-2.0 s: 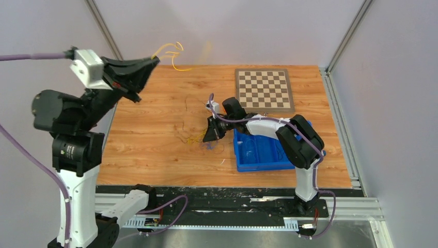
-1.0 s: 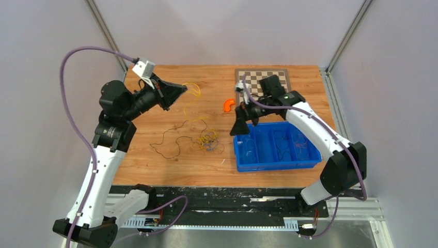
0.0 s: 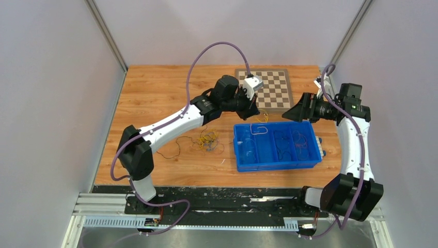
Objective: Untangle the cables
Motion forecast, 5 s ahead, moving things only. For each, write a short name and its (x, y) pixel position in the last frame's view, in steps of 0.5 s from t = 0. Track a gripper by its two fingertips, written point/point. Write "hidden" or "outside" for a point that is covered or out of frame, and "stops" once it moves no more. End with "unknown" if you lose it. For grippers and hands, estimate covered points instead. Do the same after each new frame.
short yellow cable: (261, 125) (262, 133) (263, 142) stops
long yellow cable: (206, 140) (206, 140) (206, 140) (206, 140) (206, 140) (206, 140) (204, 140) (199, 134) (202, 121) (222, 111) (240, 101)
thin black cable: (177, 140) (177, 140) (177, 140) (177, 140) (177, 140) (177, 140) (176, 140) (176, 137) (182, 130) (202, 129) (220, 126)
thin pink cable: (215, 145) (215, 145) (215, 145) (215, 145) (215, 145) (215, 145) (212, 144) (207, 136) (204, 127) (207, 132) (210, 136)
small blue cable loop: (210, 145) (210, 145) (210, 145) (210, 145) (210, 145) (210, 145) (209, 144) (209, 137) (211, 132) (209, 140) (207, 147)
robot's left gripper: (260, 113)/(260, 113) (263, 125)/(263, 125) (257, 129)/(266, 138) (199, 117)/(206, 123) (193, 138)/(199, 139) (193, 138)/(199, 137) (193, 140)/(200, 139) (196, 140)/(197, 140) (175, 139)/(175, 139) (164, 143)/(164, 143) (181, 103)/(192, 111)
robot's right gripper: (283, 115)/(294, 115) (284, 115)/(294, 116) (284, 115)/(293, 116) (252, 128)/(260, 121) (216, 134)/(220, 130) (210, 132)/(213, 128) (211, 134)/(211, 134) (202, 121)/(202, 120) (230, 74)/(230, 74) (282, 27)/(282, 26) (263, 40)/(263, 40)

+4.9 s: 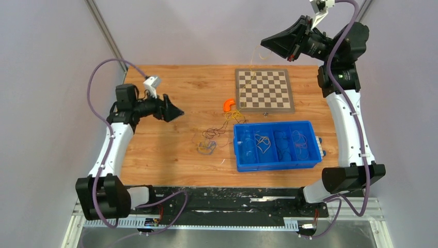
long yellow cable: (240, 103) (237, 102) (231, 108) (223, 119) (221, 121) (220, 122) (216, 121) (201, 107) (201, 94) (230, 63) (265, 38)
thin black cable: (219, 127) (224, 122) (225, 120) (224, 119) (223, 122) (223, 124) (218, 124) (199, 121) (193, 112) (193, 94) (206, 80)
robot's left gripper: (173, 108)/(184, 113) (230, 100)/(237, 112) (198, 121)/(201, 122) (186, 122)/(192, 124) (186, 124)/(193, 125) (185, 123)/(191, 123) (186, 124)/(193, 124) (174, 105)/(185, 117) (196, 106)/(198, 110) (171, 130)/(171, 130) (146, 140)/(146, 140)
robot's right gripper: (263, 41)/(263, 40) (251, 46)/(251, 45) (295, 13)/(295, 12) (240, 72)/(246, 64) (221, 130)/(224, 121) (220, 129)/(222, 121) (218, 126)/(218, 126) (204, 102)/(204, 101) (192, 100)/(192, 99) (244, 37)/(245, 36) (290, 14)/(291, 13)

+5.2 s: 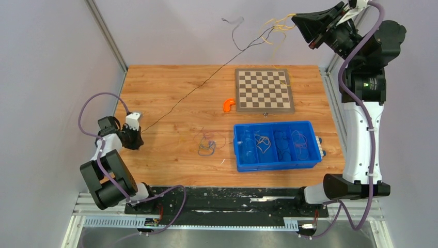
long yellow cable: (279, 32) (305, 26) (335, 34) (321, 43) (305, 46) (279, 54) (236, 67) (229, 70) (229, 75) (229, 76) (227, 81)
thin black cable: (213, 75) (226, 73) (223, 92) (213, 98) (203, 110) (195, 120) (203, 130) (210, 129) (213, 131) stops
robot's left gripper: (143, 143)/(143, 143) (130, 148)/(130, 148) (112, 151)/(112, 151) (105, 153)/(105, 153) (100, 159)/(100, 159) (142, 117)/(142, 117) (174, 112)/(183, 130) (219, 128)/(220, 139) (220, 113)/(224, 128) (232, 116)/(235, 131) (234, 123)/(234, 123)
robot's right gripper: (297, 16)/(297, 15) (330, 7)/(331, 7) outside outside outside (293, 18)/(293, 18) (260, 10)/(261, 10) (238, 16)/(239, 15) (235, 18)/(235, 17) (232, 18)/(232, 17) (241, 12)/(242, 11)

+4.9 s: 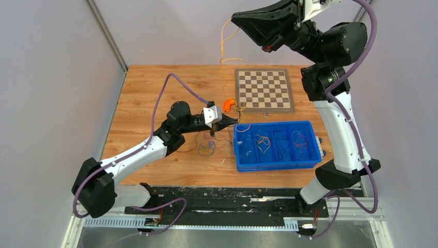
long yellow cable: (231, 75) (199, 118) (190, 128) (195, 130) (196, 127) (197, 120) (207, 99) (216, 81) (213, 80) (268, 52) (303, 55)
thin black cable: (219, 130) (191, 136) (177, 133) (180, 131) (181, 130) (182, 130) (171, 114) (158, 99) (156, 114) (155, 132) (161, 141)
thin pink cable: (209, 138) (208, 139) (207, 140) (206, 139) (205, 138) (204, 140) (197, 141) (190, 143) stops
robot's left gripper: (238, 121)/(238, 121) (178, 131)/(178, 131) (174, 120)/(174, 120) (186, 114)/(186, 114) (188, 111)/(188, 111) (188, 108)/(188, 108) (172, 88)/(172, 88) (127, 54)/(127, 54) (108, 77)/(108, 77) (118, 127)/(118, 127) (149, 126)/(154, 126)
robot's right gripper: (236, 15)/(236, 14) outside (290, 39)/(300, 27) (218, 105)/(221, 86) (203, 118)/(205, 103) (194, 105)/(194, 103) (229, 99)/(229, 99) (247, 97)/(247, 96) (260, 66)/(261, 66) (304, 23)/(305, 23) (310, 29)/(311, 29)

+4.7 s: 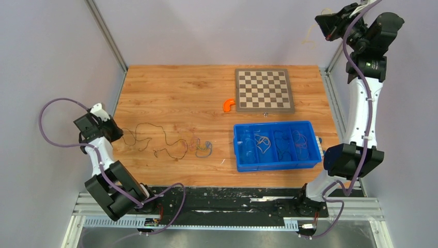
long yellow cable: (311, 36) (297, 72) (289, 114) (275, 127) (272, 133) (268, 137) (266, 140) stops
thin black cable: (155, 140) (167, 142) (172, 142) (173, 139) (174, 138) (174, 138) (174, 138) (174, 138) (174, 125) (173, 109) (178, 94)
thin pink cable: (190, 143) (190, 143) (189, 143) (189, 143) (189, 143) (189, 143) (189, 143) (189, 143) (188, 141) (188, 139) (189, 134)
robot's left gripper: (122, 131)/(122, 131) (158, 122)/(173, 128) (164, 108)/(177, 117) (166, 109)/(179, 118) (165, 108)/(178, 117) (165, 109)/(178, 117) (164, 110)/(178, 118) (162, 114)/(176, 120) (163, 125)/(176, 128) (176, 126)/(176, 126) (164, 76)/(164, 76)
robot's right gripper: (317, 17)/(317, 17) (307, 48)/(307, 48) (293, 86)/(293, 85) (288, 102)/(288, 102) (281, 116)/(281, 116) (269, 128)/(269, 128) (262, 133)/(263, 133) (261, 130)/(270, 125) (251, 124)/(264, 110) (243, 118)/(254, 105) (213, 117)/(219, 92)

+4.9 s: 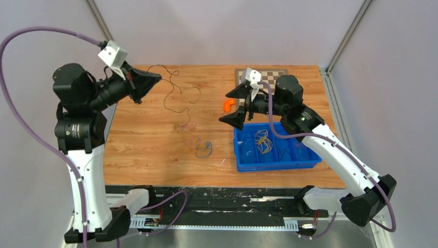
thin black cable: (177, 95) (185, 94) (183, 95) (209, 94) (234, 96) (248, 99) (260, 87) (276, 83) (274, 82) (291, 84) (296, 105)
thin pink cable: (188, 132) (202, 143) (199, 141) (202, 133) (224, 131) (240, 135) (242, 131) (254, 129) (244, 132) (200, 123) (185, 124)
robot's left gripper: (161, 74)/(161, 74) (170, 68)/(170, 68) (165, 66)/(165, 66) (169, 88)/(169, 88) (223, 116)/(226, 122) (215, 118)/(217, 136) (228, 138)/(228, 138) (196, 119)/(202, 136) (243, 133)/(243, 139) (180, 119)/(180, 119) (161, 118)/(172, 128)
robot's right gripper: (219, 118)/(226, 96) (183, 127)/(187, 103) (177, 111)/(177, 110) (221, 78)/(221, 78) (256, 66)/(256, 65) (264, 66)/(265, 65) (276, 57)/(277, 56) (296, 53)/(296, 52) (285, 53)/(286, 52) (309, 49)/(310, 49) (311, 82)/(312, 81)

